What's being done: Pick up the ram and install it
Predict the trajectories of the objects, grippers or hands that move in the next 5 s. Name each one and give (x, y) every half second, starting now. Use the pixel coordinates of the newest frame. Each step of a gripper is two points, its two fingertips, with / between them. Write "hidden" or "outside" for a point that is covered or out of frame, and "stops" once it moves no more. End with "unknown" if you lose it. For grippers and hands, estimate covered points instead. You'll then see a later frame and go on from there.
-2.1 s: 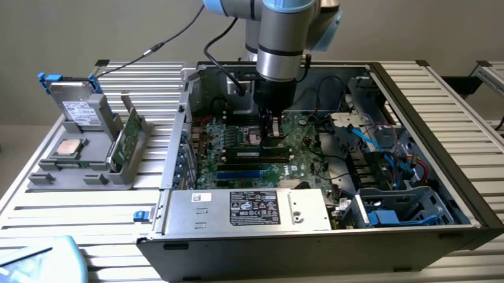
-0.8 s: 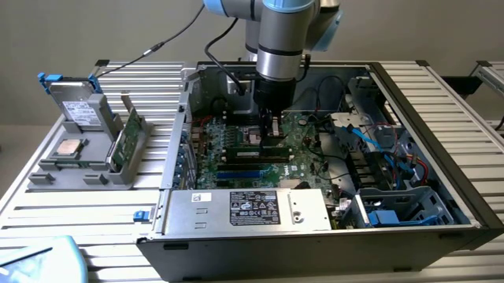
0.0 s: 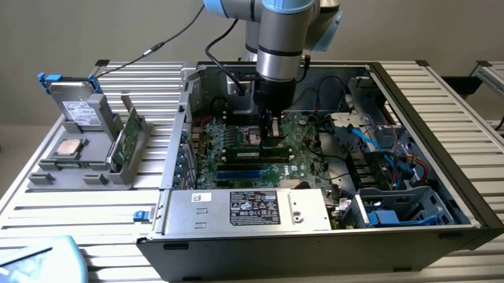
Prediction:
gripper: (264, 154)/(264, 155) (264, 153)/(264, 155) (263, 150)/(265, 158) (262, 146)/(266, 158) (260, 143)/(264, 154) (259, 139)/(262, 151) (258, 140)/(260, 148) stops

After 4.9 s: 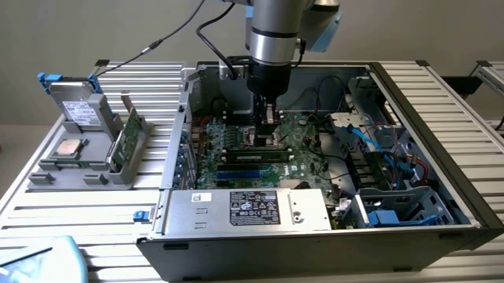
gripper: (259, 144)/(259, 144) (260, 144)/(260, 144) (263, 143)/(263, 143) (263, 143)/(263, 143) (265, 146)/(265, 146) (271, 147)/(271, 147) (273, 148)/(273, 148) stops

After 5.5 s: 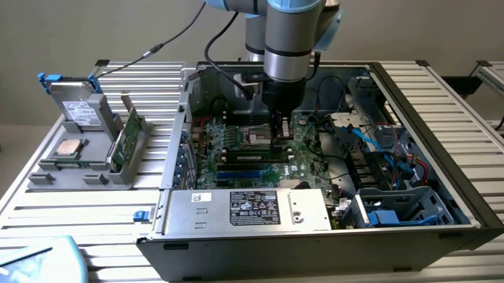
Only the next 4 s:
gripper: (275, 151)/(275, 151) (275, 152)/(275, 152) (272, 151)/(272, 151) (268, 150)/(268, 150) (263, 149)/(263, 149) (258, 149)/(259, 149) stops

